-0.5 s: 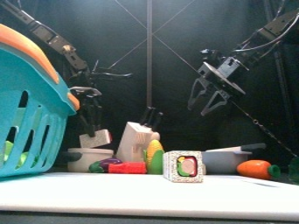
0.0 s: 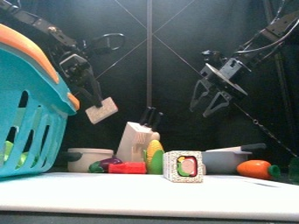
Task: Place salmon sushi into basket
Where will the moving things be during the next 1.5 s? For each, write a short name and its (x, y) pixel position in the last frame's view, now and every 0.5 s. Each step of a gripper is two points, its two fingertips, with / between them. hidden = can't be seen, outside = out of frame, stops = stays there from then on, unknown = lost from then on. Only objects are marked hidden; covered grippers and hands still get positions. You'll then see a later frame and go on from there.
salmon sushi: (102, 110) (80, 83) (47, 81) (25, 96)
left gripper: (99, 107)/(101, 106) (74, 79)/(77, 83) (38, 76)/(45, 82) (16, 89)/(25, 94)

